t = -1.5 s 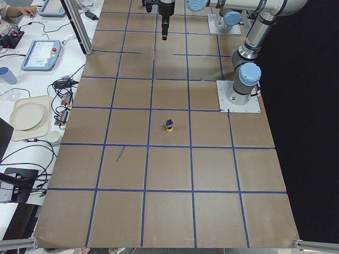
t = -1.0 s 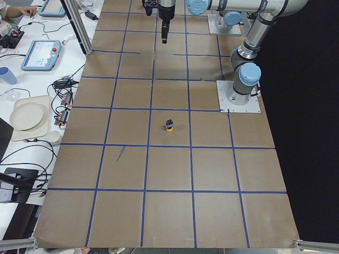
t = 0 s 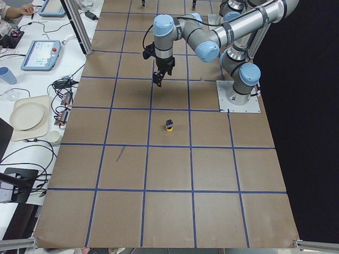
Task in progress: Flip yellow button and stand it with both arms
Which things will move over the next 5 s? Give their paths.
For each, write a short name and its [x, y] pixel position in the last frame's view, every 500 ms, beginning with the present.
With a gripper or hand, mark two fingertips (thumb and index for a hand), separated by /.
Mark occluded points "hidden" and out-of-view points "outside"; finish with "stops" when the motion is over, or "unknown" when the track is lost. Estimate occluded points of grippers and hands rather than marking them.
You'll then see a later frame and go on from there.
yellow button with black body: [169, 125] [169, 125] [169, 125] [169, 125] [169, 125] [169, 125] [169, 125] [169, 119] [169, 108] [172, 75] [176, 44]
human hand: [32, 7]/[34, 10] [25, 13]/[27, 16] [19, 19]/[21, 22] [16, 22]/[17, 25] [15, 24]/[17, 27] [15, 25]/[16, 28] [11, 25]/[10, 30] [10, 18]/[10, 22] [10, 12]/[12, 15] [13, 21]/[15, 24] [15, 25]/[17, 29]
robot's left gripper: [160, 86]/[169, 76] [159, 109]/[171, 99] [154, 122]/[168, 115] [158, 126]/[172, 120] [161, 127]/[174, 120] [163, 127]/[176, 121] [166, 128]/[175, 123] [167, 126]/[173, 123] [168, 108]/[174, 105] [174, 79]/[179, 76] [178, 52]/[181, 46]

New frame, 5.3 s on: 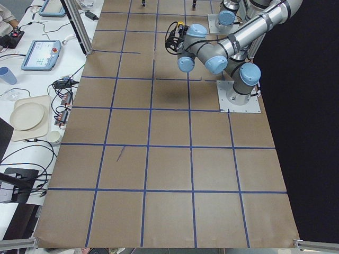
yellow button with black body: [180, 26] [181, 15] [183, 4] [182, 2] stops
robot's left gripper: [181, 34]/[184, 28] [182, 16]/[184, 10] [184, 11]/[186, 5] stops
robot's right gripper: outside outside outside outside outside outside outside outside [179, 2]/[193, 1] [181, 3]/[191, 2] [183, 3]/[189, 3]

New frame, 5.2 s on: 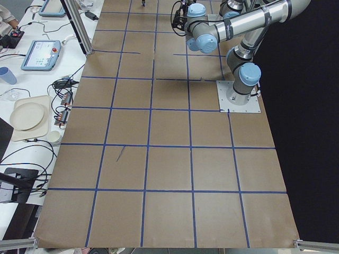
human hand: [15, 25]/[17, 29] [10, 17]/[12, 20] [7, 10]/[9, 12] [7, 10]/[9, 12] [6, 10]/[9, 12] [9, 16]/[11, 18] [13, 23]/[15, 26] [15, 26]/[16, 30] stops
robot's left gripper: [184, 9]/[186, 2] [183, 14]/outside [178, 13]/outside [168, 18]/[171, 2] [158, 24]/[159, 7] [161, 20]/[163, 3] [169, 27]/[172, 11] [168, 39]/[173, 27] [164, 43]/[165, 32] stops
robot's right gripper: [183, 3]/[189, 2] [181, 2]/[188, 2] outside outside outside outside outside outside outside [168, 1]/outside [169, 1]/outside

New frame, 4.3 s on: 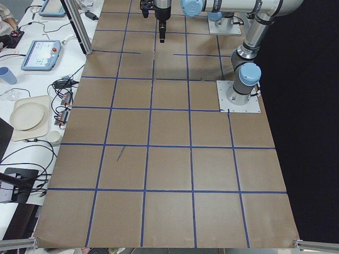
robot's right gripper: [167, 0]/outside [169, 1]/outside [169, 2]/outside [169, 2]/outside [169, 2]/[165, 0] [170, 2]/outside outside outside outside outside outside

